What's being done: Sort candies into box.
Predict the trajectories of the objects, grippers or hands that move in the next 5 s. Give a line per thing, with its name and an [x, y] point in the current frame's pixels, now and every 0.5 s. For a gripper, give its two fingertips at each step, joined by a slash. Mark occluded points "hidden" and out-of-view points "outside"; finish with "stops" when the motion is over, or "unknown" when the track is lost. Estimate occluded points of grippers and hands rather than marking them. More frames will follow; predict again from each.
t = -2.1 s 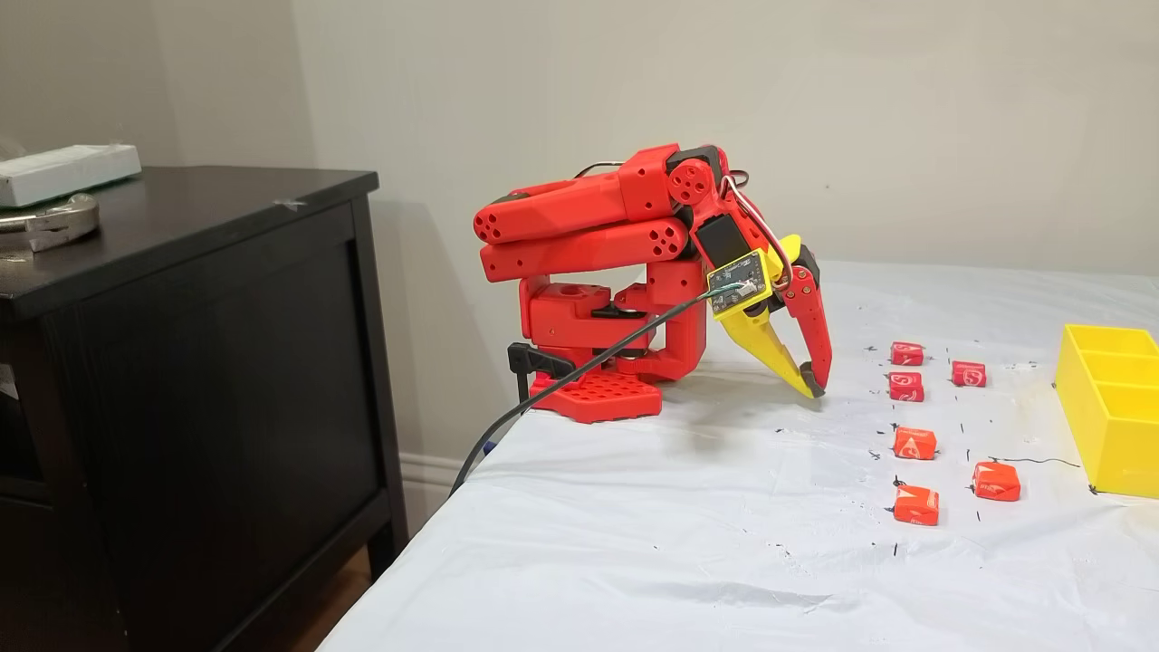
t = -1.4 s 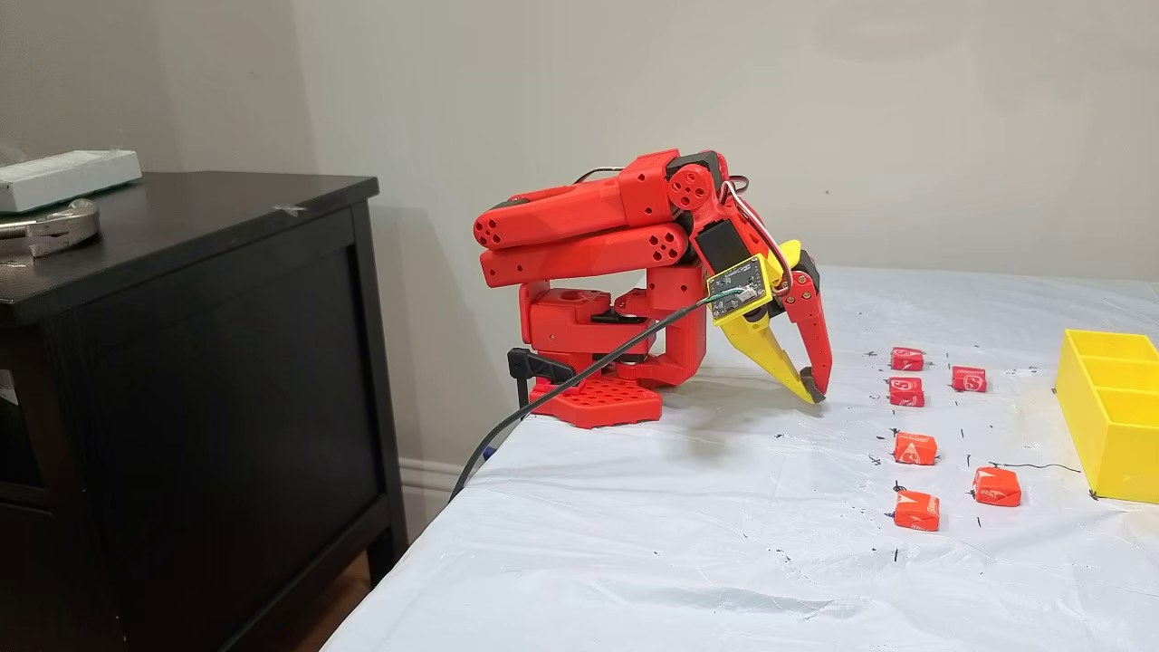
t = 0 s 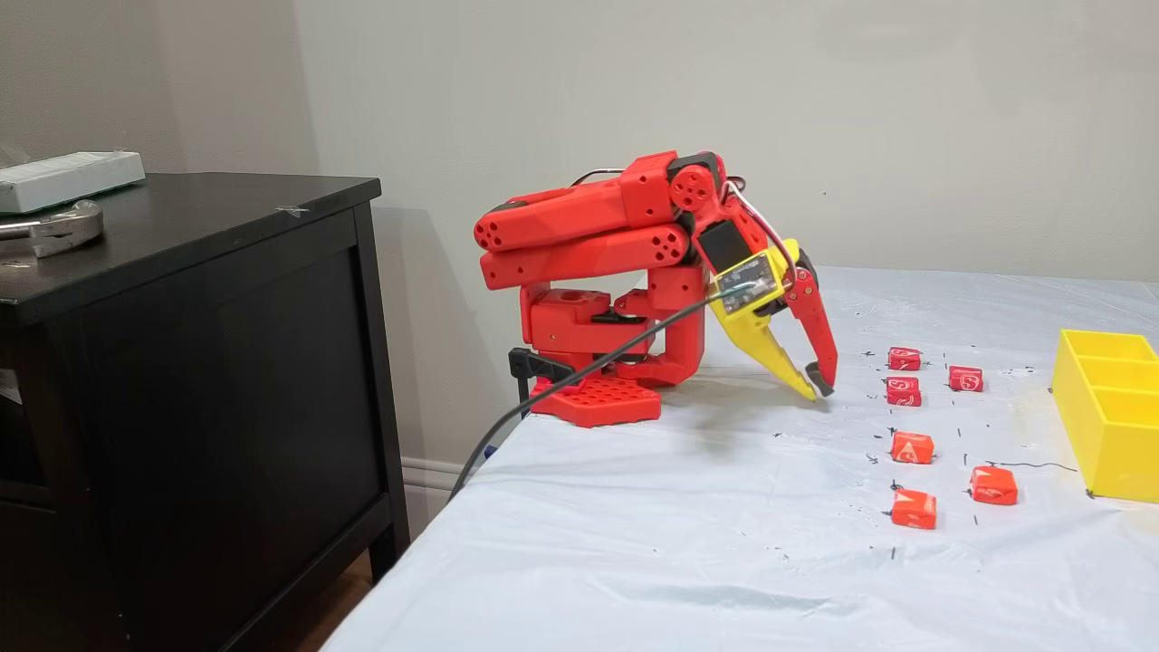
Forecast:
red and yellow gripper: [815, 398]/[826, 393] [815, 351]/[824, 347] [853, 284]/[863, 281] [889, 247]/[899, 247] [886, 295]/[923, 297] [897, 319]/[985, 311] [896, 329]/[982, 322] [881, 355]/[961, 348] [882, 359]/[947, 353] [884, 361]/[933, 358] [898, 350]/[936, 347]

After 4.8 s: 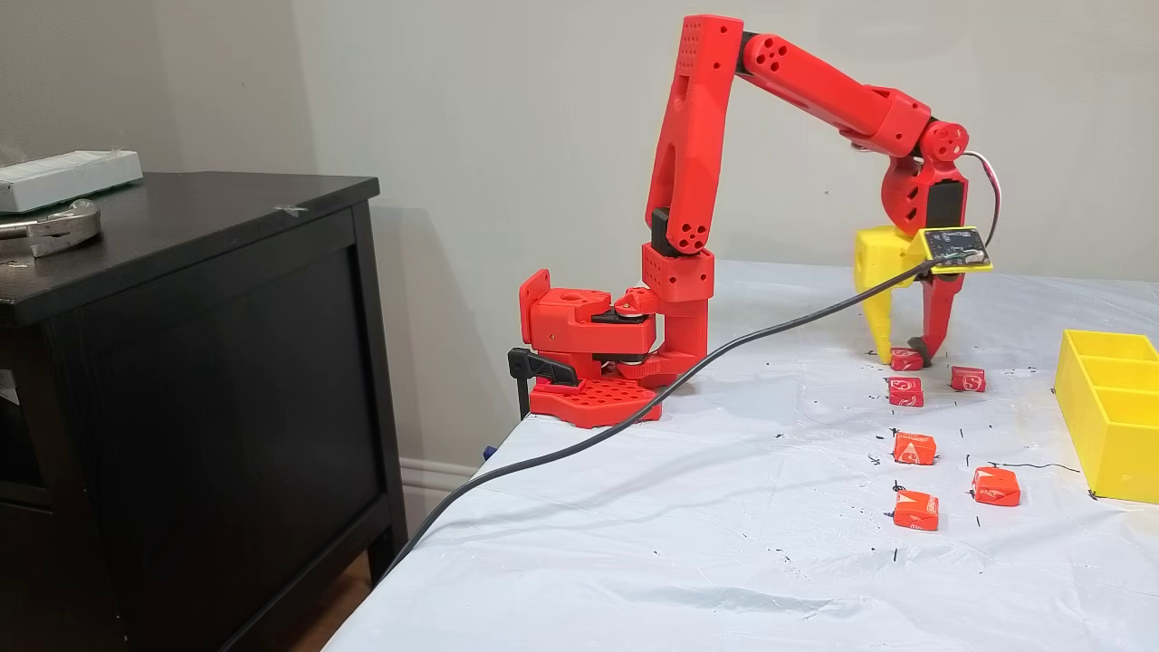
dark red wrapped candy: [905, 359] [945, 319] [1062, 285] hidden hidden hidden hidden hidden hidden hidden hidden
red and yellow gripper: [886, 362]/[924, 360] [923, 326]/[961, 320] [1043, 296]/[1084, 281] [1095, 296]/[1146, 267] [1088, 315]/[1155, 268] [1043, 315]/[1098, 277] [973, 304]/[997, 293] [942, 318]/[972, 319] [937, 351]/[998, 354] [940, 378]/[1014, 380] [949, 384]/[1012, 385]

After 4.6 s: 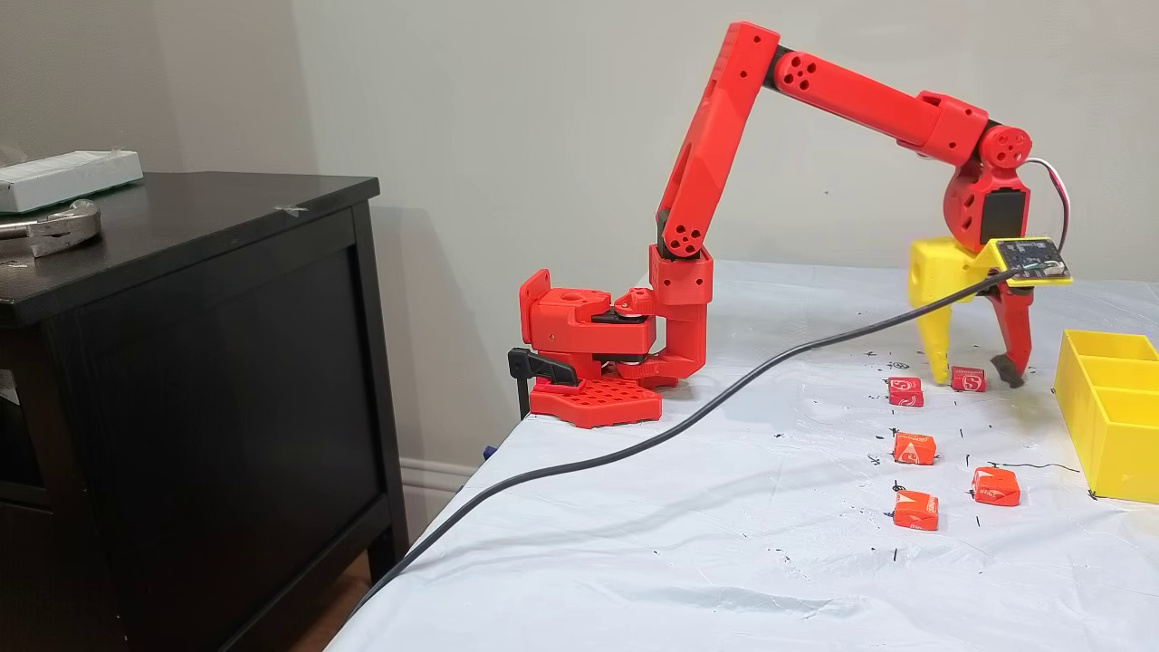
dark red wrapped candy: [967, 379] [971, 379] [1006, 343] [1087, 300] [1143, 315] hidden hidden hidden hidden hidden hidden
red and yellow gripper: [942, 382]/[1016, 384] [950, 384]/[1008, 385] [985, 351]/[1026, 347] [1067, 313]/[1106, 300] [1121, 331]/[1157, 318] [1115, 338]/[1156, 329] [1110, 346]/[1154, 339] [1039, 343]/[1052, 342] [898, 344]/[913, 346] [893, 364]/[989, 355] [878, 389]/[974, 386]

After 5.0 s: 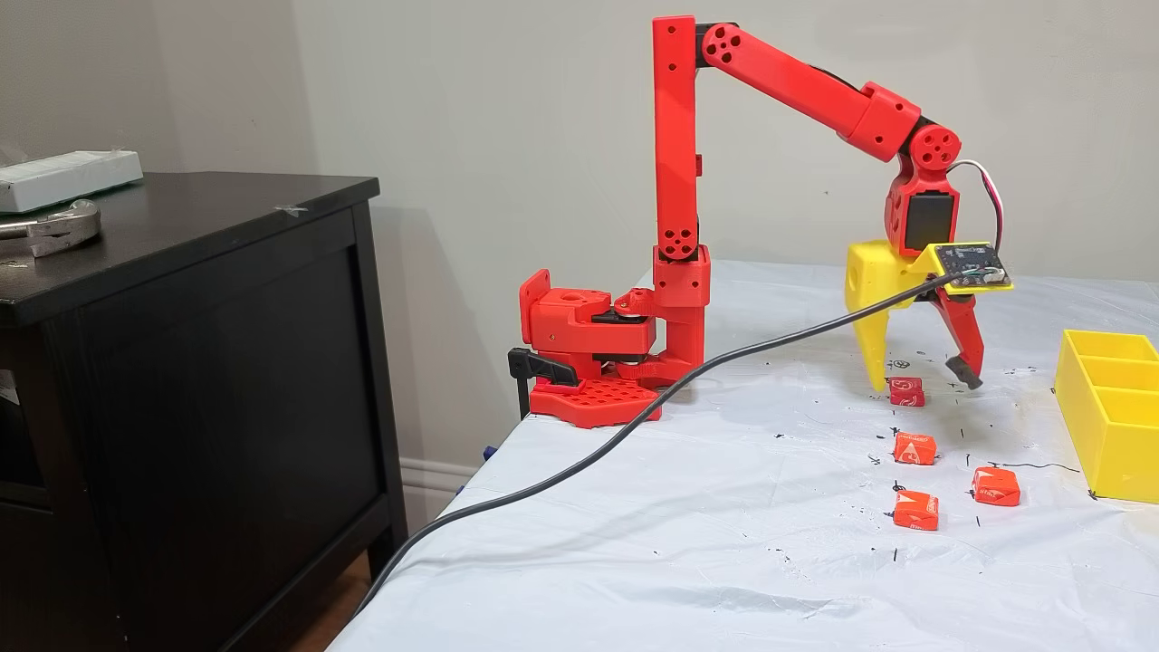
dark red wrapped candy: [905, 391] [913, 381] [921, 372] [968, 351] [1100, 333] [1137, 359] [1154, 371] hidden hidden hidden hidden
red and yellow gripper: [878, 389]/[974, 386] [887, 384]/[962, 380] [896, 378]/[951, 373] [943, 360]/[985, 351] [1079, 347]/[1123, 330] [1116, 373]/[1157, 351] [1134, 384]/[1157, 364] [1134, 384]/[1157, 333] [1116, 386]/[1154, 382] [1008, 367]/[1020, 364] [913, 377]/[967, 374]

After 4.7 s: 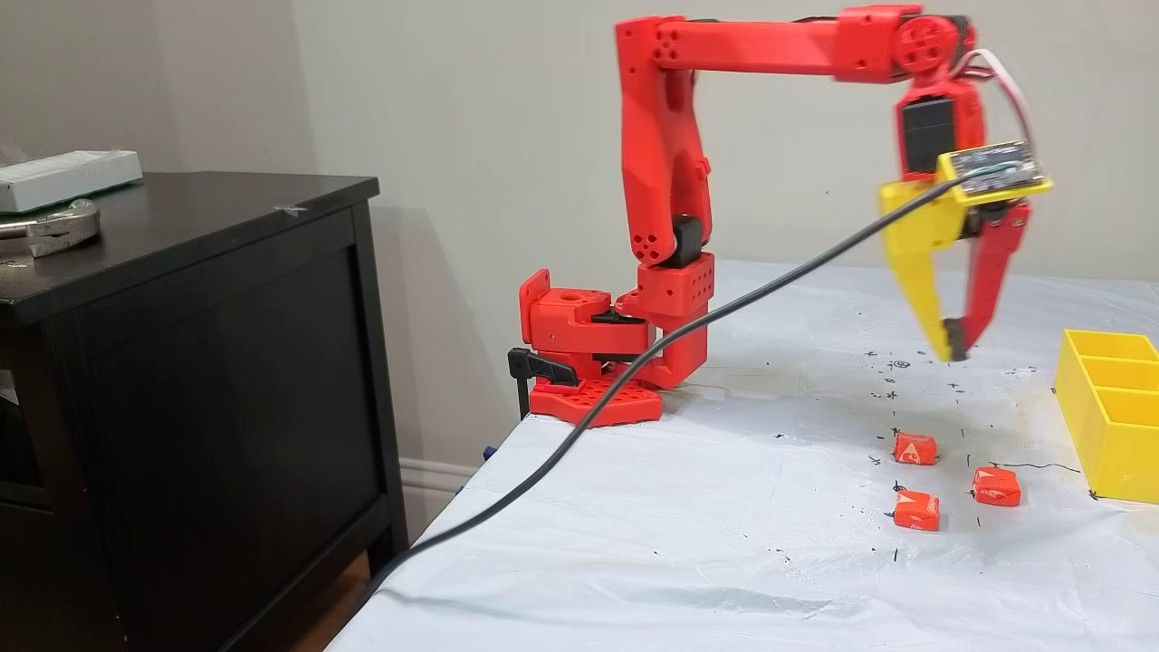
orange wrapped candy: [915, 447] [915, 447] [915, 447] [915, 447] [915, 447] [919, 449] [934, 420] [969, 369] [1063, 282] [1087, 300] [1112, 317]
red and yellow gripper: [945, 359]/[958, 359] [891, 389]/[973, 384] [877, 413]/[975, 409] [879, 435]/[985, 429] [890, 450]/[990, 443] [894, 454]/[982, 448] [910, 428]/[973, 419] [948, 381]/[990, 366] [1043, 298]/[1084, 275] [1068, 314]/[1108, 289] [1094, 330]/[1132, 304]

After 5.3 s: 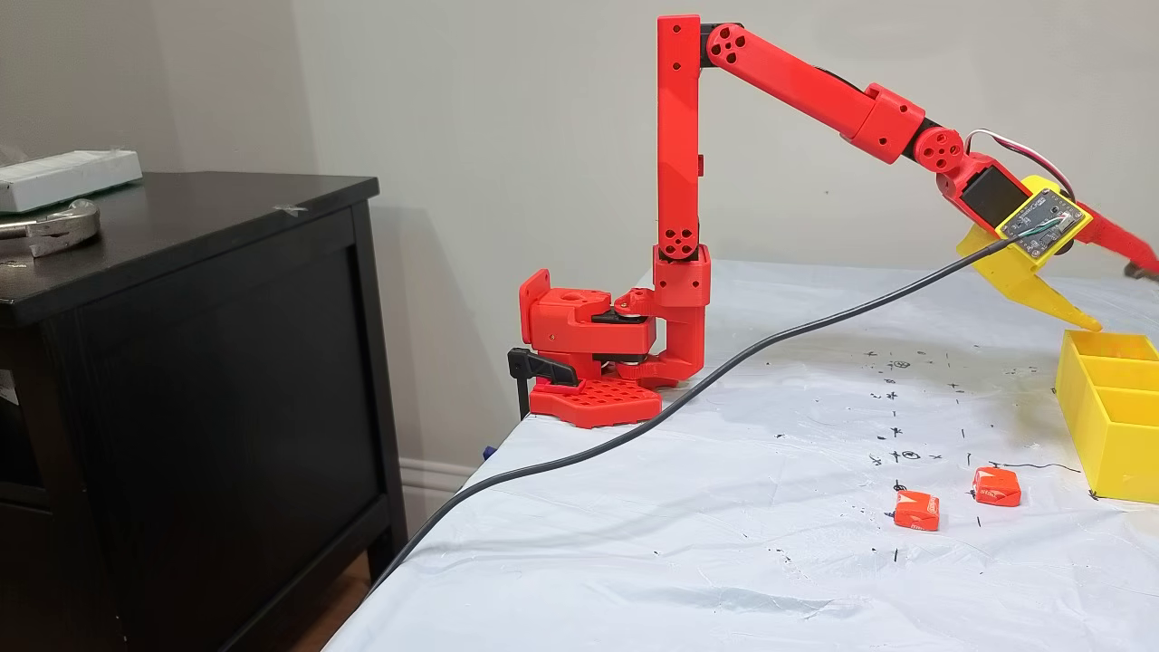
red and yellow gripper: [1097, 330]/[1157, 277] [1093, 325]/[1147, 271] [1050, 338]/[1085, 317] [983, 364]/[996, 360] [998, 426]/[1012, 426] [985, 438]/[1056, 446] [958, 464]/[1065, 467] [953, 475]/[1062, 484] [955, 486]/[1063, 498] [973, 492]/[1062, 500] [982, 493]/[1038, 500]

